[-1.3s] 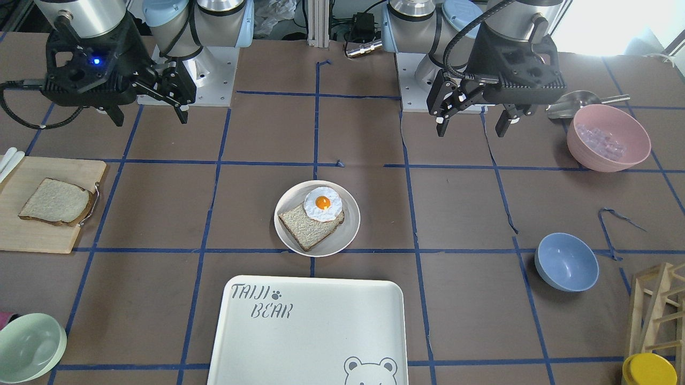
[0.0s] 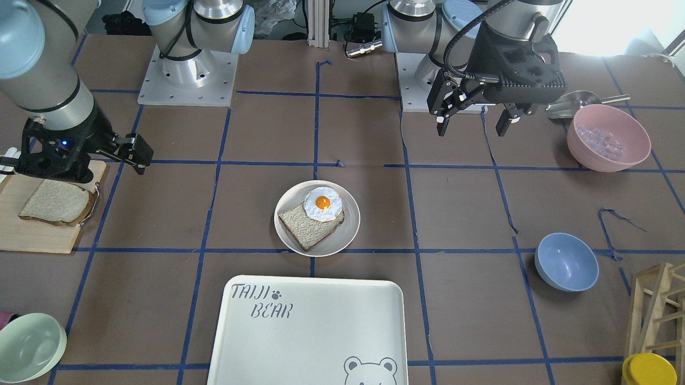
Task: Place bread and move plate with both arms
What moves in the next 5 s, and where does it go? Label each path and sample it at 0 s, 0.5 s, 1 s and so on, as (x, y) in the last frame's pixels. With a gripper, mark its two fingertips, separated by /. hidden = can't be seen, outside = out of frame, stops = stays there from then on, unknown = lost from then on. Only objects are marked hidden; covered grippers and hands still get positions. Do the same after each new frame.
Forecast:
plain bread slice: (56, 202) (56, 202) (56, 202) (56, 202) (54, 203) (49, 210) (54, 217) (138, 214) (222, 211) (303, 209) (299, 214)
robot's right gripper: (139, 170)/(89, 164) (101, 209)/(57, 198) (95, 219)/(53, 210) (98, 211)/(65, 205) (87, 209)/(76, 207) (75, 211)/(71, 210) (77, 208)/(72, 208) (171, 194)/(167, 193) (291, 178)/(287, 177) (325, 190)/(321, 190) (324, 202)/(320, 202)

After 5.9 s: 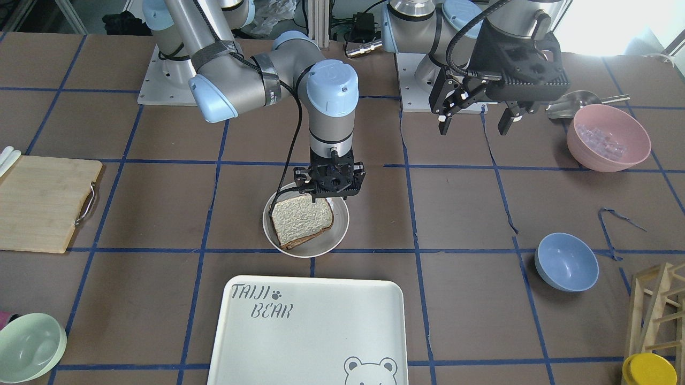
plain bread slice: (302, 219) (302, 219) (302, 219) (302, 219) (302, 219) (302, 219) (304, 221) (306, 223) (308, 228) (310, 247) (310, 272)
round white plate: (306, 219) (306, 219) (306, 219) (306, 219) (306, 219) (306, 219) (308, 221) (310, 223) (313, 227) (315, 245) (316, 269)
brown-crusted bread slice: (302, 224) (302, 224) (302, 224) (302, 224) (302, 224) (302, 224) (304, 226) (306, 228) (308, 234) (310, 252) (310, 277)
fried egg: (314, 205) (314, 205) (314, 205) (314, 205) (314, 205) (314, 205) (315, 207) (317, 209) (319, 213) (321, 230) (322, 252)
robot's left gripper: (496, 131)/(443, 132) (489, 138)/(437, 138) (449, 178)/(402, 178) (395, 219)/(355, 221) (375, 222)/(341, 223) (370, 221)/(346, 221) (358, 218)/(352, 218) (353, 217)/(350, 217) (358, 222)/(356, 222) (363, 240)/(361, 240) (369, 268)/(367, 268)
robot's right gripper: (347, 196)/(310, 200) (292, 203)/(246, 204) (229, 160)/(172, 161) (201, 138)/(142, 140) (202, 142)/(145, 144) stops

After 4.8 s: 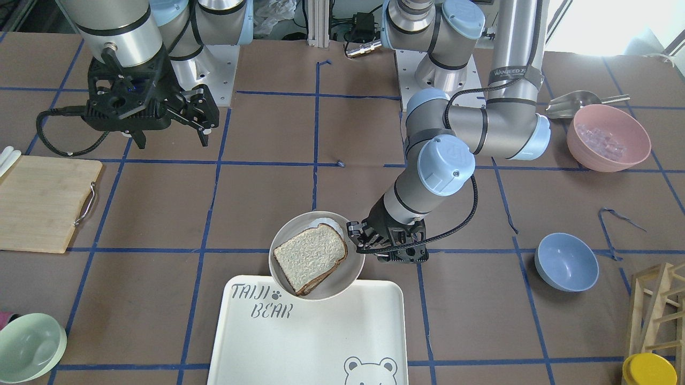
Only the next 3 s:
plain bread slice: (310, 257) (310, 288) (310, 320) (309, 337) stops
round white plate: (316, 255) (315, 285) (315, 316) (315, 333) stops
brown-crusted bread slice: (310, 262) (310, 293) (310, 325) (309, 341) stops
fried egg: (322, 238) (322, 267) (322, 296) (322, 311) stops
robot's left gripper: (365, 250)/(363, 250) (367, 291)/(365, 291) (364, 318)/(362, 318) (380, 318)/(360, 319) (409, 258)/(366, 260) (433, 182)/(388, 182) (452, 137)/(405, 136)

